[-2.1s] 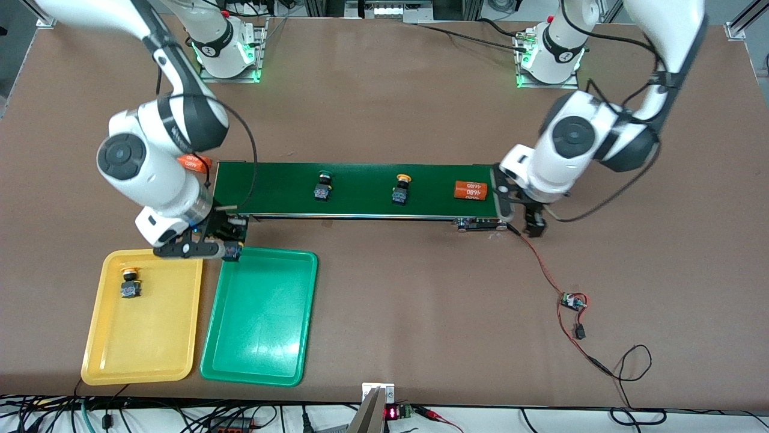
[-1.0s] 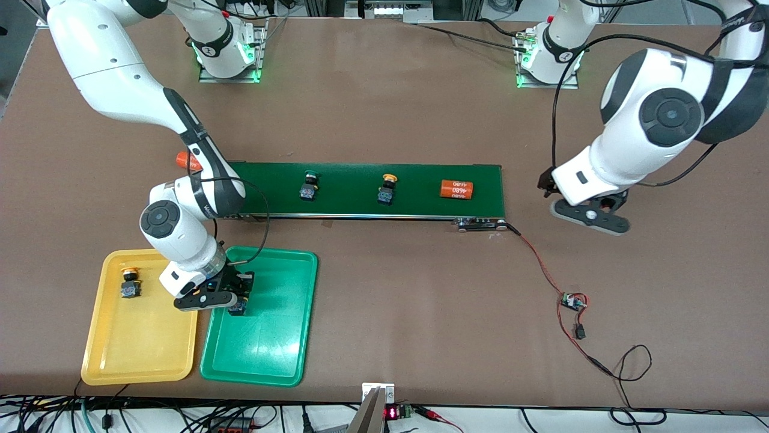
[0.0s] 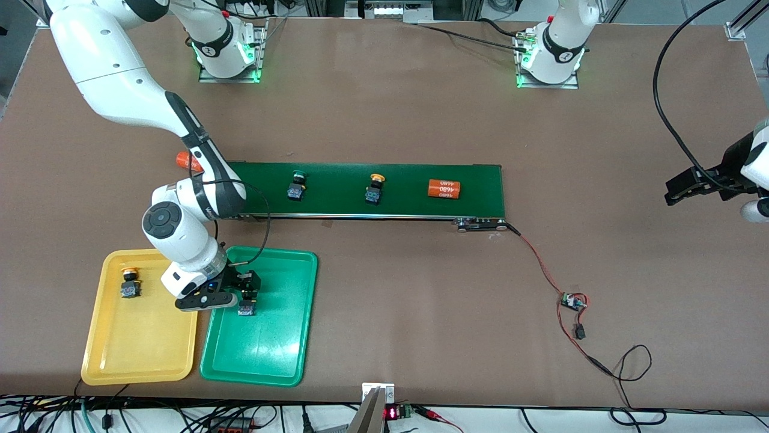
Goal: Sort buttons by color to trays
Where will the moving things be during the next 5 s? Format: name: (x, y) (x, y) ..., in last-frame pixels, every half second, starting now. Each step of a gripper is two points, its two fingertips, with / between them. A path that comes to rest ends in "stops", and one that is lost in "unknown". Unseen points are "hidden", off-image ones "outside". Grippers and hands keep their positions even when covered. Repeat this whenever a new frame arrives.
green push button: (297, 188) (290, 188) (283, 188) (276, 188) (269, 188) (263, 188) (257, 190) (252, 192) (245, 215) (250, 248) (263, 272)
yellow push button: (374, 189) (367, 189) (361, 189) (354, 189) (346, 189) (339, 189) (332, 189) (325, 189) (319, 189) (312, 189) (305, 189)
orange cylinder with white print: (443, 189) (436, 189) (431, 189) (423, 188) (416, 188) (409, 188) (402, 188) (395, 188) (388, 188) (381, 188) (374, 188)
robot's left gripper: (668, 200)/(717, 196) (661, 197)/(708, 194) (657, 192)/(704, 189) (657, 184)/(704, 181) (657, 180)/(705, 179) (659, 180)/(707, 179) (656, 180)/(703, 178) (649, 171)/(696, 170) stops
robot's right gripper: (225, 297)/(253, 294) (210, 289)/(245, 286) (205, 251)/(240, 252) (226, 211)/(260, 214) (235, 202)/(268, 207) (239, 194)/(271, 200) (250, 194)/(266, 197) (245, 199)/(259, 202) (228, 222)/(244, 224) (243, 265)/(258, 265) (256, 285)/(271, 285)

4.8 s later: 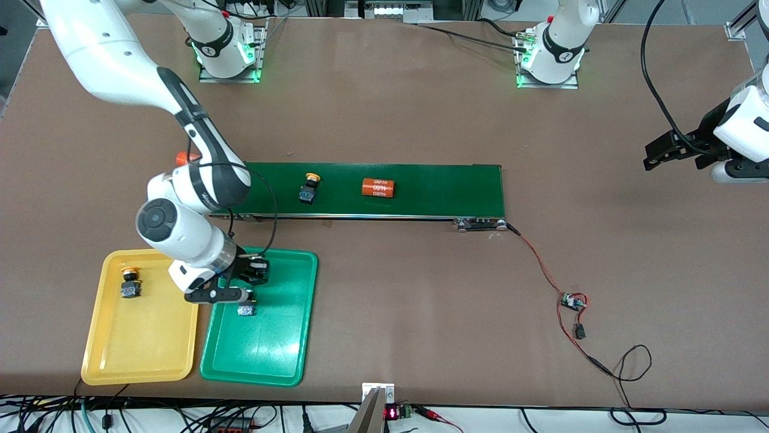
green push button: (257, 268) (269, 276) (273, 279) stops
yellow push button: (309, 189) (302, 189) (295, 189) (288, 189) (282, 189) (276, 188) (271, 188) (260, 192) (240, 204) (220, 216) (200, 236)
orange cylinder with white print: (377, 188) (371, 188) (364, 188) (357, 187) (351, 186) (344, 186) (337, 186) (331, 186) (324, 186) (318, 186) (312, 186)
robot's right gripper: (250, 279)/(264, 279) (261, 287)/(276, 286) (261, 287)/(281, 286) (250, 290)/(283, 288) (228, 255)/(262, 258) (237, 215)/(270, 220) (243, 196)/(274, 201) (244, 195)/(271, 200) (250, 196)/(263, 199) (221, 213)/(235, 214) (192, 253)/(207, 253)

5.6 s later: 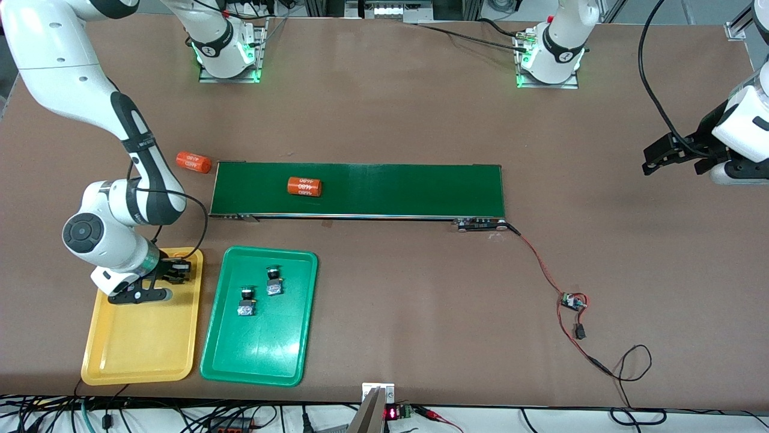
orange cylinder with white print: (304, 186) (297, 186) (291, 186) (284, 186) (277, 185) (270, 185) (261, 185) (253, 185) (246, 185) (239, 185) (232, 185)
robot's right gripper: (172, 279)/(186, 278) (163, 283)/(181, 281) (148, 280)/(183, 277) (128, 244)/(167, 244) (83, 182)/(131, 182) (78, 137)/(126, 138) (72, 126)/(120, 128) (72, 127)/(119, 129) stops

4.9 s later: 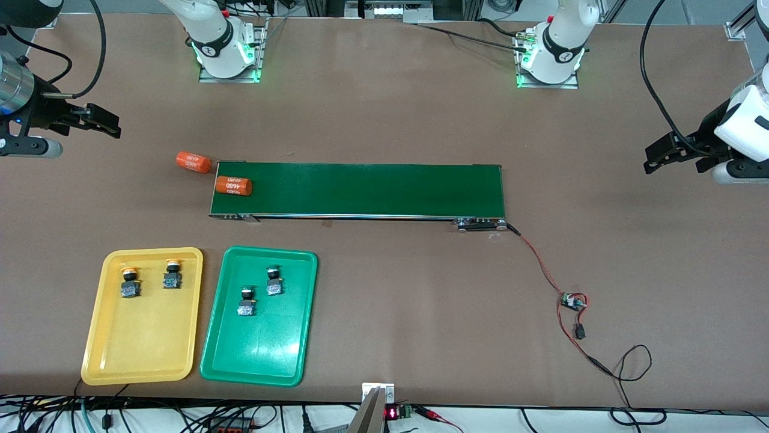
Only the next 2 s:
orange cylinder with white print: (233, 185) (226, 186) (218, 186) (203, 187) (186, 189)

